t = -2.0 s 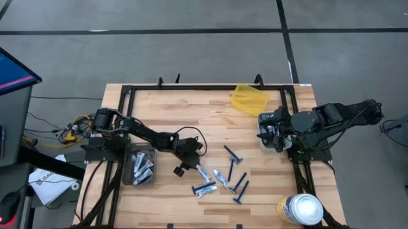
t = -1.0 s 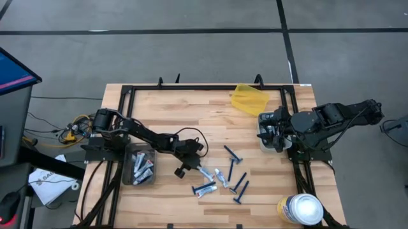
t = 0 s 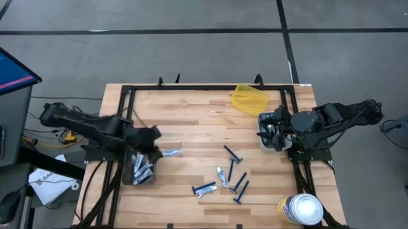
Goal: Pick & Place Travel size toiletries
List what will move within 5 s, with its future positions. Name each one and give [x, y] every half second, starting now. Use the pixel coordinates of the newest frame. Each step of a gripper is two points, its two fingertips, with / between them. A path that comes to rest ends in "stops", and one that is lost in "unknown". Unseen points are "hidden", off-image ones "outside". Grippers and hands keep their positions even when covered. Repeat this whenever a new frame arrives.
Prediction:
small white toothpaste tube: [170, 153] [144, 157] [145, 155] stops
small white toothpaste tube: [222, 177] [222, 177] [222, 177] [222, 177] [222, 177] [222, 177] [222, 177] [224, 176] [225, 176] [219, 158] [200, 128]
robot's left gripper: [161, 156]/[162, 157] [135, 166]/[137, 166] [133, 159]/[136, 160] [131, 159]/[139, 163] [131, 161]/[141, 166] [132, 161]/[141, 166] [141, 164]/[147, 167] [152, 160]/[155, 163] [154, 156]/[158, 158] [161, 148]/[164, 151] [175, 129]/[171, 133]
robot's right gripper: [257, 133]/[260, 122] [257, 133]/[260, 122] [254, 134]/[257, 123] [236, 142]/[241, 131] [218, 165]/[224, 156] [214, 168]/[220, 159] [214, 172]/[222, 163] [216, 174]/[222, 166] [219, 171]/[220, 170] [208, 150]/[209, 149] [195, 113]/[196, 111]

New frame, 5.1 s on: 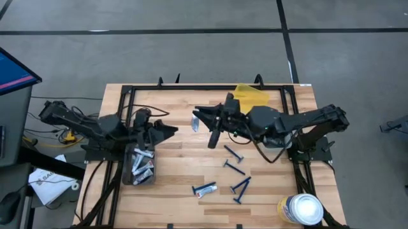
small white toothpaste tube: [195, 122] [189, 124] [188, 123] [187, 122] [186, 122] [186, 121] [186, 120] [188, 118] [190, 120] [187, 128] [166, 143]
robot's left gripper: [177, 129]/[173, 133] [187, 131]/[182, 135] [188, 131]/[183, 135] [189, 126]/[185, 129] [188, 129]/[185, 132] [187, 130]/[186, 131] [187, 131]/[187, 131] [187, 130]/[187, 130] [189, 134]/[189, 134] [181, 140]/[181, 140] [159, 152]/[159, 152]
robot's right gripper: [194, 110]/[195, 108] [190, 113]/[191, 111] [190, 110]/[191, 108] [188, 110]/[189, 108] [187, 110]/[187, 108] [186, 109]/[187, 108] [186, 112]/[187, 109] [184, 118]/[188, 106] [190, 115]/[195, 102] [203, 115]/[208, 101] [203, 119]/[207, 106]

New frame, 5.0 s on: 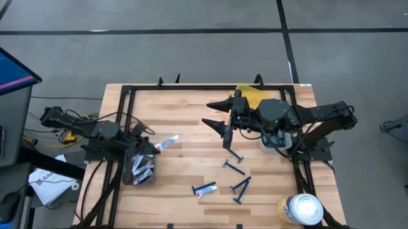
small white toothpaste tube: [166, 143] [152, 167] [148, 168] [147, 167] [145, 166] stops
robot's left gripper: [159, 152]/[159, 152] [141, 174]/[141, 174] [137, 174]/[137, 174] [135, 169]/[135, 169] [134, 170]/[137, 172] [152, 173]/[153, 174] [174, 162]/[175, 167] [191, 172]/[192, 181] [197, 169]/[198, 179] [200, 176]/[201, 186] [210, 187]/[210, 198]
robot's right gripper: [203, 119]/[207, 106] [203, 120]/[207, 107] [204, 123]/[208, 109] [204, 124]/[209, 111] [205, 124]/[209, 111] [205, 126]/[210, 112] [216, 130]/[219, 115] [233, 123]/[234, 108] [285, 109]/[283, 93] [304, 105]/[300, 90] [299, 110]/[294, 96]

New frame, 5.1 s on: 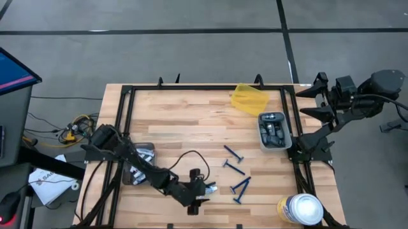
small white toothpaste tube: [207, 191] [207, 191] [207, 191] [207, 190] [209, 191] [205, 186] [198, 179] [191, 172] [178, 168] [163, 165] [148, 163]
robot's left gripper: [210, 189]/[210, 200] [206, 191]/[206, 201] [200, 195]/[199, 204] [200, 194]/[199, 203] [201, 191]/[201, 198] [202, 191]/[202, 192] [205, 192]/[205, 192] [190, 177]/[190, 177] [158, 166]/[158, 166] [142, 171]/[142, 171] [136, 167]/[136, 167]

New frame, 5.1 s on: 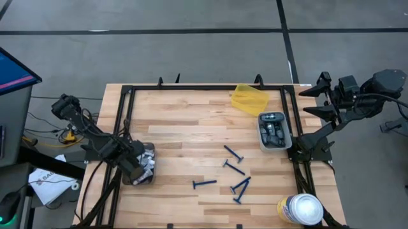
robot's left gripper: [135, 164]/[135, 164] [132, 165]/[134, 166] [135, 171]/[141, 178] [145, 153]/[145, 153] [133, 128]/[133, 129] [129, 125]/[129, 125] [143, 142]/[143, 142] [152, 151]/[152, 151] [152, 152]/[152, 152] [154, 152]/[154, 152] [150, 153]/[150, 153]
robot's right gripper: [302, 109]/[298, 95] [300, 107]/[297, 94] [291, 106]/[291, 94] [283, 108]/[284, 97] [271, 105]/[275, 94] [247, 109]/[253, 99] [227, 117]/[233, 108] [224, 132]/[232, 125] [232, 152]/[238, 144] [228, 153]/[234, 145] [229, 153]/[235, 145]

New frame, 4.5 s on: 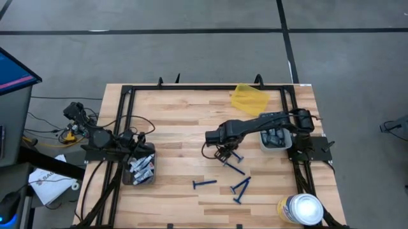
blue disposable razor: [234, 154] [234, 154] [234, 154] [234, 154] [234, 154] [233, 151] [229, 142] [233, 110] [246, 92] [253, 95] [253, 99]
robot's left gripper: [154, 152]/[154, 152] [150, 153]/[150, 153] [156, 143]/[156, 143] [159, 135]/[158, 135] stops
robot's right gripper: [228, 153]/[234, 145] [229, 153]/[235, 145] [226, 153]/[232, 145] [227, 150]/[230, 146] [228, 152]/[230, 150] [227, 147]/[227, 146] [222, 139]/[222, 139] [222, 104]/[223, 104] [241, 81]/[241, 81] [247, 89]/[247, 89] [248, 96]/[249, 95]

